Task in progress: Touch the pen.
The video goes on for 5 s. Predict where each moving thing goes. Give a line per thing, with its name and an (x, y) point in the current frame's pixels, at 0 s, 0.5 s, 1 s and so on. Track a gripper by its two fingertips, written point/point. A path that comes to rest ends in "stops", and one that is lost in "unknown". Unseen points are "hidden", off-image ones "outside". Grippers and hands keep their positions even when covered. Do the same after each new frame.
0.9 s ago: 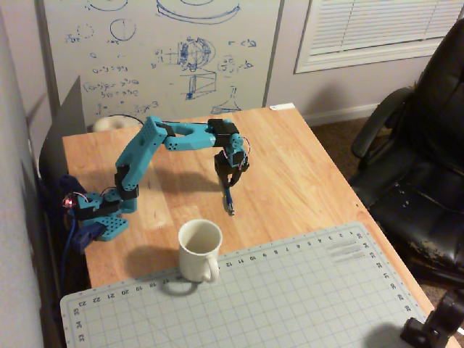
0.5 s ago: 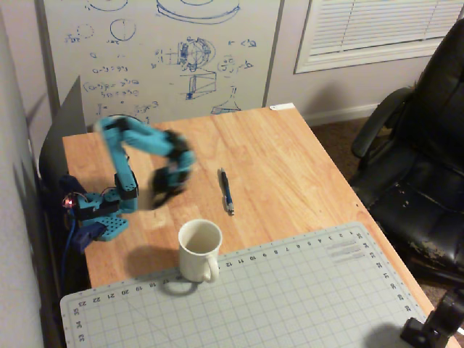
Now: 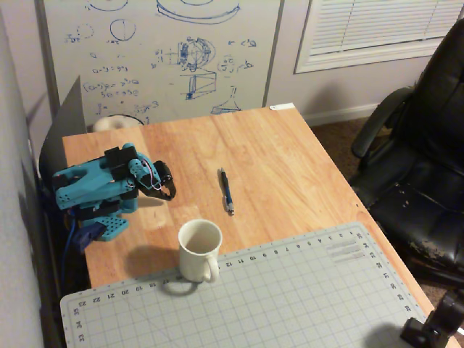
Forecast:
black robot gripper: (170, 199)/(173, 198) (170, 199)/(173, 198) (170, 199)/(173, 198) (170, 199)/(173, 198) (170, 199)/(173, 198) (170, 199)/(173, 198) (170, 199)/(173, 198) (179, 187)/(183, 186) (197, 176)/(201, 175) (223, 176)/(226, 175) (226, 194)/(229, 192)

